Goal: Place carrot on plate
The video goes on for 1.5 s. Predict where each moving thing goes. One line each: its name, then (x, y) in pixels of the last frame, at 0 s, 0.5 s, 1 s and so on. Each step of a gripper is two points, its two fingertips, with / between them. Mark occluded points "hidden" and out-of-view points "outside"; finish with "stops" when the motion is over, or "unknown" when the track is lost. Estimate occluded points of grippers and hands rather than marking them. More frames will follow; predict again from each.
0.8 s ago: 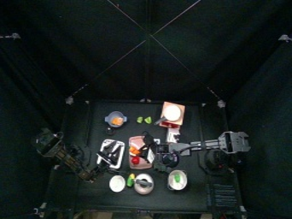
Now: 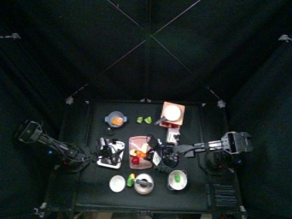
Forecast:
orange toy carrot: (141, 155) (137, 148) stops
left gripper: (117, 143)/(114, 141) (115, 155)/(114, 153) stops
right gripper: (143, 158)/(146, 153) (138, 152)/(141, 148) stops

